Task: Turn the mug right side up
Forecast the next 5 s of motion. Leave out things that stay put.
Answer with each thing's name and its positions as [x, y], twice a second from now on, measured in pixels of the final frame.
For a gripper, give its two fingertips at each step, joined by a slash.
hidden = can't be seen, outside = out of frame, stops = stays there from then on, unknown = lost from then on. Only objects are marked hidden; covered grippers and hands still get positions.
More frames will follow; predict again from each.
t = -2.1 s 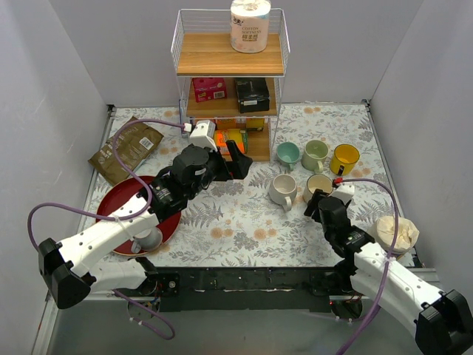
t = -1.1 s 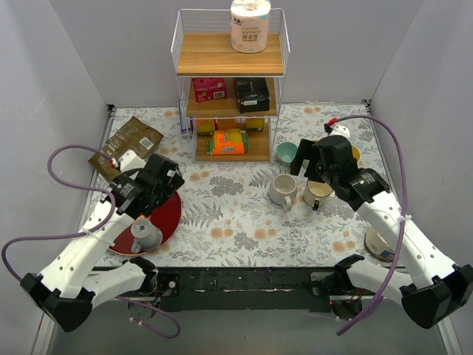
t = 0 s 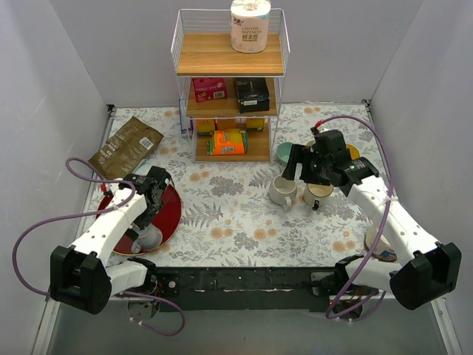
pale blue-grey mug: [147, 235] [149, 235] [154, 222] [163, 196] [181, 173] [217, 152] [236, 144] [250, 136] [251, 139] [247, 138] [246, 139]
robot's left gripper: [130, 236]/[148, 215] [136, 237]/[151, 217] [142, 225]/[153, 209] [147, 202]/[159, 188] [164, 179]/[175, 163] [202, 159]/[209, 142] [221, 152]/[226, 137] [233, 144]/[237, 129] [229, 146]/[234, 131] stops
robot's right gripper: [284, 175]/[307, 178] [282, 179]/[305, 183] [282, 179]/[304, 184] [282, 183]/[303, 188] [272, 179]/[292, 183] [257, 183]/[268, 177] [246, 178]/[254, 166] [245, 172]/[254, 154] [245, 169]/[255, 147] [244, 163]/[253, 140] [240, 158]/[245, 143]

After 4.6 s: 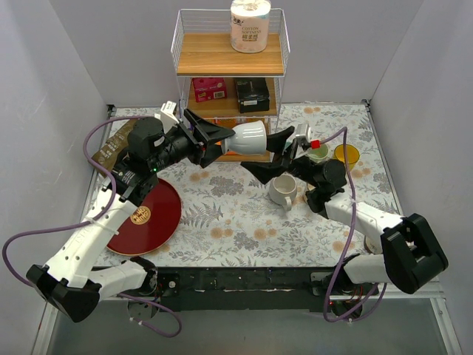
pale blue-grey mug: [247, 138] [246, 139] [244, 136] [242, 135] [240, 132] [237, 130] [236, 131] [234, 130] [236, 139] [238, 147] [243, 148]
robot's left gripper: [228, 147]/[234, 131] [227, 148]/[232, 132] [226, 146]/[231, 130] [222, 144]/[227, 128] [221, 144]/[226, 128] [218, 143]/[223, 127] [217, 145]/[222, 128] [217, 146]/[222, 130] [217, 157]/[223, 140] [219, 160]/[225, 144] [224, 159]/[230, 143]
robot's right gripper: [242, 161]/[250, 139] [240, 157]/[244, 144] [240, 155]/[246, 139] [239, 151]/[246, 131] [233, 146]/[236, 136] [234, 142]/[237, 134] [233, 143]/[239, 129] [235, 139]/[236, 136] [257, 174]/[264, 151] [253, 167]/[262, 146] [247, 165]/[251, 153]

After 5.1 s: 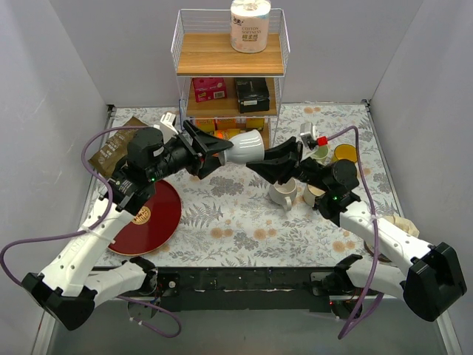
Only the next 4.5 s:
pale blue-grey mug: [245, 149] [256, 150] [300, 140] [354, 189] [355, 204] [355, 202] [357, 199] [357, 194] stops
robot's left gripper: [226, 159]/[232, 144] [230, 162]/[234, 147] [222, 159]/[227, 138] [218, 163]/[226, 141] [213, 163]/[224, 141] [210, 164]/[222, 142] [209, 165]/[221, 143] [208, 164]/[220, 142] [201, 169]/[215, 147] [187, 168]/[205, 148]
robot's right gripper: [247, 162]/[249, 155] [249, 165]/[249, 165] [292, 145]/[292, 145] [355, 184]/[355, 184] [347, 201]/[347, 201] [347, 198]/[348, 199] [346, 192]/[349, 193] [345, 184]/[351, 186] [342, 170]/[366, 181] [372, 133]/[402, 149]

